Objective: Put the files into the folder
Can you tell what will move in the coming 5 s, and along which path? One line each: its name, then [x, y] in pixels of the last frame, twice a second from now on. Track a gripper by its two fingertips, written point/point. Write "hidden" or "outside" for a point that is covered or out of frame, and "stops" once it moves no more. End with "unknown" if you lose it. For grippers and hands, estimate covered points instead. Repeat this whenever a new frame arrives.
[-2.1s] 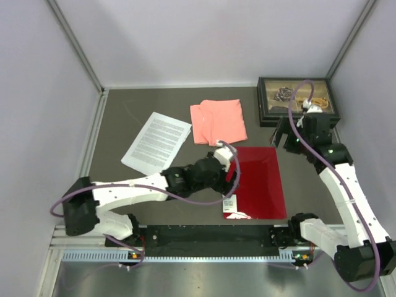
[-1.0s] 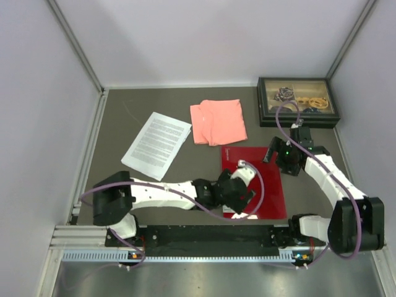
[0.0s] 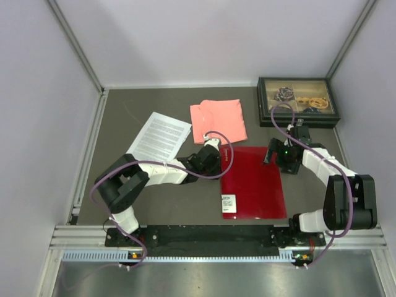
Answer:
red folder with metal clip: [253, 183] [255, 183] [259, 183] [259, 183] [259, 183] [258, 183] [255, 181] [252, 178] [263, 177] [271, 177] [256, 185]
robot's left gripper: [218, 172]/[221, 173] [216, 171]/[217, 171] [211, 172]/[221, 173] [218, 170]/[231, 171] [222, 166]/[230, 166] [224, 164]/[226, 164] [224, 163]/[225, 163] [223, 163]/[224, 163] [221, 165]/[227, 166] [195, 166]/[209, 168] [172, 153]/[188, 152]
robot's right gripper: [263, 163]/[280, 171] [261, 164]/[278, 170] [262, 165]/[280, 171] [267, 162]/[286, 169] [267, 164]/[286, 171] [269, 163]/[288, 171] [265, 163]/[280, 169] [263, 155]/[272, 160] [265, 159]/[265, 159] [263, 156]/[263, 156] [234, 165]/[248, 161]

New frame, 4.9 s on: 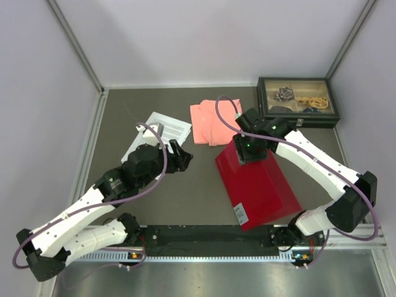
red folder with metal clip: [257, 184] [251, 187] [232, 193] [226, 196] [228, 195] [233, 193] [234, 191] [238, 189] stops
robot's left gripper: [176, 155]/[191, 154] [162, 154]/[178, 152] [142, 164]/[159, 157] [144, 183]/[163, 173] [153, 191]/[172, 181] [163, 192]/[182, 184] [168, 181]/[181, 176] [175, 170]/[189, 165] [183, 152]/[200, 151] [204, 168]/[217, 167] [198, 176]/[211, 174]
robot's right gripper: [241, 164]/[252, 161] [214, 170]/[229, 168] [172, 186]/[186, 184] [177, 192]/[191, 190] [201, 176]/[214, 178] [214, 163]/[226, 169] [217, 160]/[229, 166] [227, 154]/[240, 157] [244, 157]/[260, 161] [263, 173]/[279, 181] [265, 169]/[273, 175]

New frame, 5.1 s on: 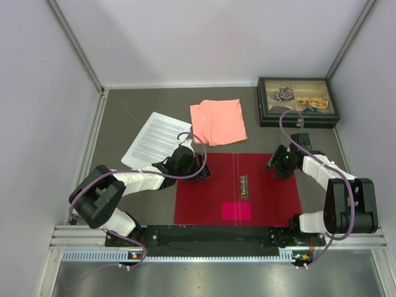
red folder with metal clip: [238, 189] [238, 188] [238, 188] [239, 187] [238, 186] [238, 186] [238, 186] [234, 184] [230, 184] stops
robot's left gripper: [198, 176]/[212, 174] [231, 167]/[242, 167] [234, 175]/[241, 175] [241, 175]/[242, 175] [240, 174]/[240, 174] [240, 174]/[240, 174] [240, 174]/[240, 174] [237, 175]/[237, 175] [233, 175]/[233, 175] [228, 177]/[237, 177] [226, 183]/[226, 183]
robot's right gripper: [265, 169]/[273, 175] [258, 169]/[269, 174] [255, 184]/[258, 186] [254, 186]/[256, 187] [245, 192]/[248, 193] [242, 193]/[244, 194] [243, 194]/[243, 194] [239, 194]/[239, 194] [237, 195]/[237, 195] stops

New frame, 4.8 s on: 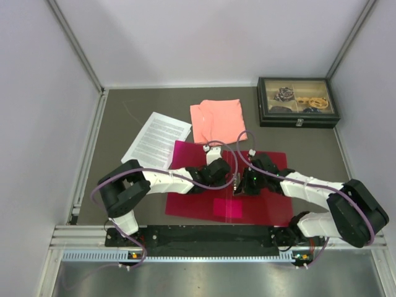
robot's left gripper: [225, 181]/[225, 181] [229, 183]/[229, 183] [229, 183]/[229, 183] [229, 183]/[229, 183] [230, 184]/[230, 184] [230, 185]/[230, 185] [230, 186]/[230, 186] [223, 177]/[229, 176] [224, 174]/[231, 173] [225, 170]/[234, 169] [231, 169]/[232, 168]
robot's right gripper: [236, 193]/[236, 193] [235, 193]/[236, 194] [237, 193]/[237, 193] [236, 193]/[236, 193] [239, 190]/[239, 190] [236, 187]/[238, 187] [241, 185]/[245, 186] [240, 186]/[243, 187] stops

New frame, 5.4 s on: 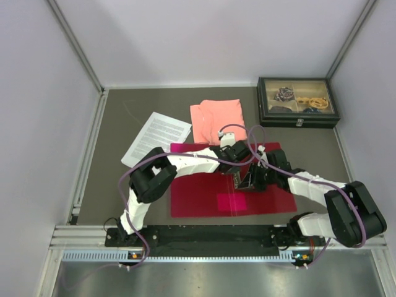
red folder with metal clip: [231, 180] [230, 181] [229, 181] [228, 181] [226, 181] [225, 182] [225, 184] stops
robot's left gripper: [232, 168]/[232, 168] [231, 170]/[231, 170] [231, 170]/[231, 170] [230, 170]/[230, 170] [229, 171]/[229, 171] [226, 173]/[226, 173] [226, 175]/[226, 175] [226, 174]/[226, 174] [225, 174]/[225, 174] [220, 165]/[232, 166] [203, 178]/[208, 178]
robot's right gripper: [239, 187]/[242, 188] [236, 187]/[238, 188] [235, 187]/[236, 187] [233, 188]/[233, 188] [232, 188]/[232, 188] [230, 191]/[230, 191] [230, 193]/[230, 193] [232, 190]/[232, 190] [232, 187]/[232, 187] [231, 181]/[231, 181] [225, 177]/[230, 179]

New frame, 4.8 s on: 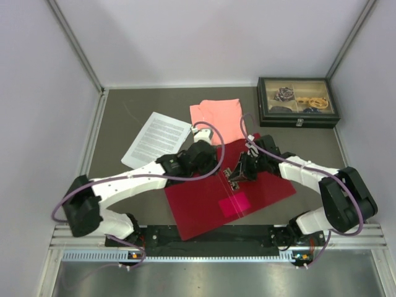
red folder with metal clip: [226, 186] [225, 188] [222, 187] [215, 183] [216, 182] [221, 181] [228, 185] stops
robot's left gripper: [213, 165]/[219, 166] [204, 180]/[208, 181] [204, 186]/[209, 186] [203, 184]/[211, 184] [210, 168]/[210, 168] [222, 168]/[222, 168] [226, 175]/[226, 175] [197, 167]/[202, 166] [172, 164]/[179, 162] [158, 156]/[165, 151] [156, 133]/[160, 129]
robot's right gripper: [229, 179]/[231, 180] [223, 175]/[228, 177] [212, 159]/[219, 163] [207, 150]/[216, 152] [233, 153]/[245, 156] [237, 168]/[248, 173] [237, 160]/[243, 162] [229, 160]/[232, 161] [228, 162]/[230, 163] [217, 148]/[226, 149] [190, 125]/[200, 129]

